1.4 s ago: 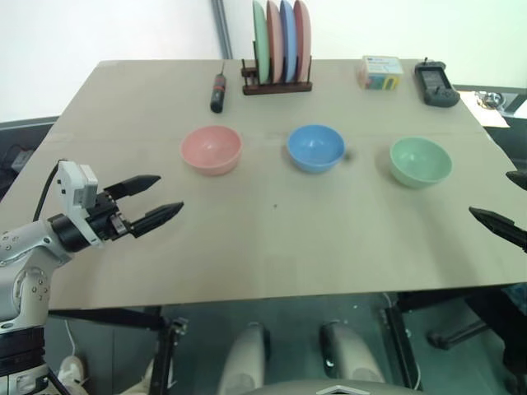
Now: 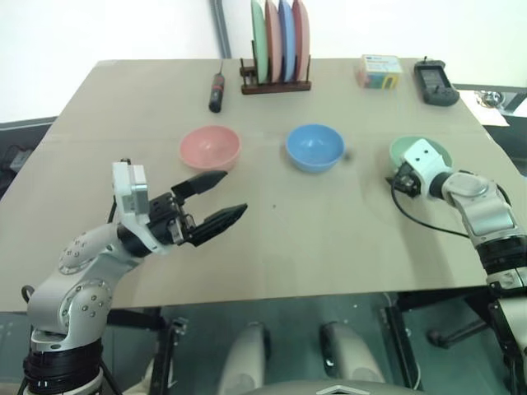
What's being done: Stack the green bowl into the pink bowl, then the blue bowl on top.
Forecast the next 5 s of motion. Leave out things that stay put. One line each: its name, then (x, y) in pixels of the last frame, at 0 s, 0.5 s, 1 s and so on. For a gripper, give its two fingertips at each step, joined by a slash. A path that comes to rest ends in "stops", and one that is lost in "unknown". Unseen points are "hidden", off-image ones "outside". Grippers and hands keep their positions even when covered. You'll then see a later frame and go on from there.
pink bowl: (212, 150) (212, 150) (212, 150) (215, 149) (246, 174) (285, 196) stops
green bowl: (421, 161) (421, 161) (421, 161) (421, 161) (421, 161) (421, 161) (421, 161) (421, 161) (384, 134) (282, 185) (284, 193)
left gripper: (228, 172)/(247, 206) (214, 160)/(235, 188) (208, 153)/(224, 179) (206, 159)/(211, 170) (230, 182)/(227, 192) (263, 198)/(258, 212) (258, 186)/(261, 214) (245, 178)/(257, 216) (232, 171)/(250, 203) (217, 171)/(233, 198) (210, 172)/(225, 199)
right gripper: (399, 165)/(385, 179) (374, 154)/(355, 180) (352, 141)/(328, 182) (359, 140)/(332, 180) (379, 146)/(350, 182) (394, 152)/(364, 183) (397, 158)/(374, 183) (399, 168)/(386, 179) (376, 155)/(359, 163) (275, 192)/(270, 211) (329, 155)/(317, 186)

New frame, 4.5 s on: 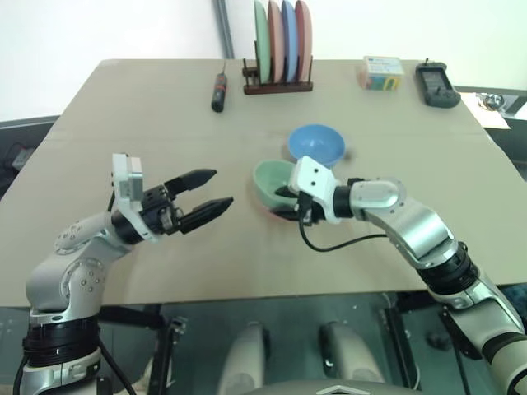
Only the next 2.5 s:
green bowl: (282, 185) (284, 193) (285, 196) (285, 196) (286, 196) (290, 195)
blue bowl: (315, 148) (315, 148) (311, 147) (315, 135) (317, 131) (294, 181)
left gripper: (217, 171)/(233, 198) (210, 172)/(225, 199) (193, 180)/(213, 208) (186, 184)/(210, 211) (190, 184)/(216, 211) (197, 195)/(219, 225)
right gripper: (275, 192)/(270, 211) (329, 155)/(317, 186) (328, 144)/(317, 174) (317, 147)/(308, 165) (326, 148)/(314, 164) (328, 160)/(317, 197)

